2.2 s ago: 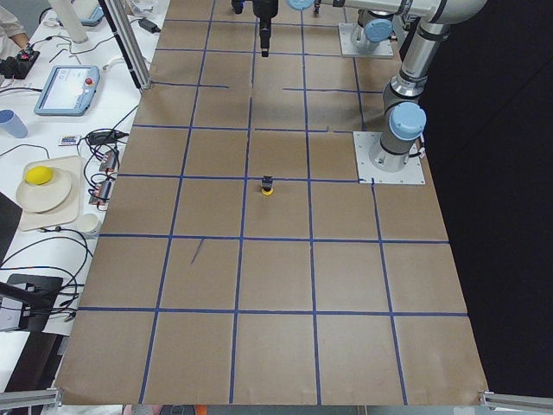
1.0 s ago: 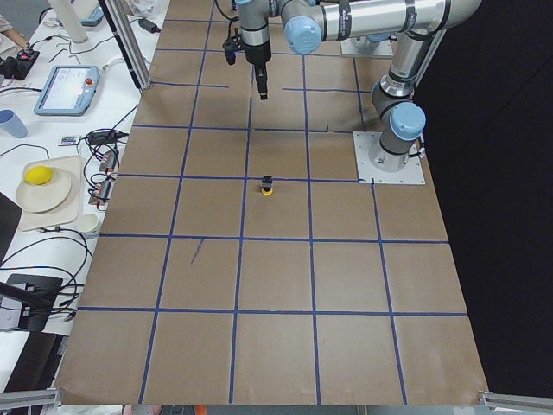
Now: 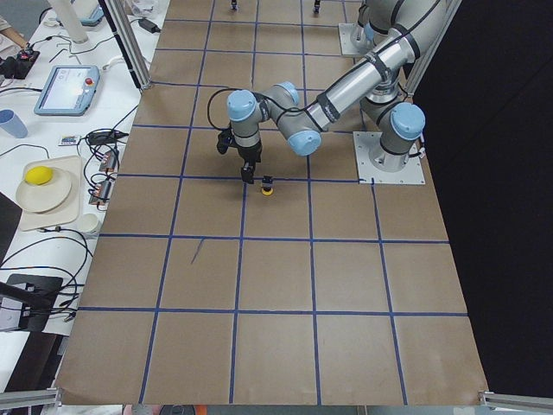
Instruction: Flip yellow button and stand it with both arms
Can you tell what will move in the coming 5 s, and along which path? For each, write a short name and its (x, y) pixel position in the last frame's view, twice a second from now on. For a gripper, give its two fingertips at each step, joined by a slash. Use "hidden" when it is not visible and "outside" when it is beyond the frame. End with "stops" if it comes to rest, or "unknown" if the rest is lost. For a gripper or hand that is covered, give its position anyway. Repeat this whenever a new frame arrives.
robot's left gripper: (252, 182)/(258, 163) (260, 189)/(265, 169) (264, 190)/(269, 171) (270, 187)/(272, 179) (268, 181)/(270, 174) (270, 147)/(271, 139) (271, 93)/(272, 84) (275, 37)/(275, 28) (277, 14)/(276, 4) (279, 1)/outside outside

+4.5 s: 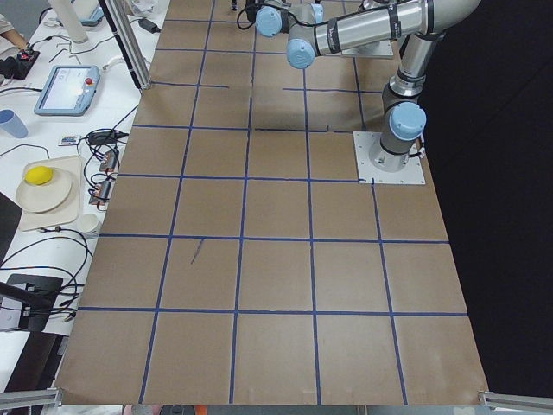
robot's left gripper: (279, 2)/outside outside outside outside outside outside (282, 1)/outside (281, 4)/outside (270, 21)/outside (268, 46)/(269, 24) (266, 64)/(265, 46)

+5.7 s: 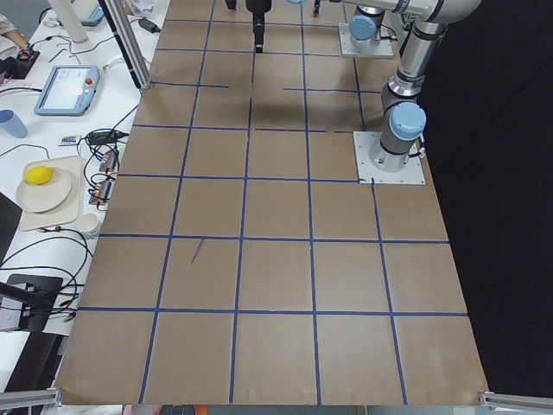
robot's left gripper: (259, 54)/(258, 37) (255, 52)/(255, 35) (249, 51)/(249, 34) (248, 56)/(247, 38) stops
robot's right gripper: outside outside outside outside outside outside outside outside (269, 0)/outside stops

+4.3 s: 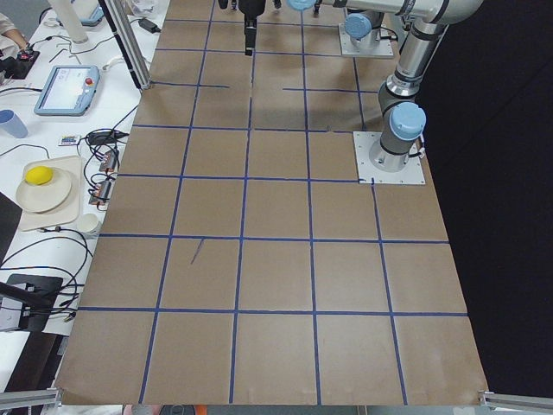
robot's right gripper: (269, 1)/outside (270, 2)/outside (269, 2)/outside (267, 3)/outside (265, 5)/outside outside outside outside outside outside outside

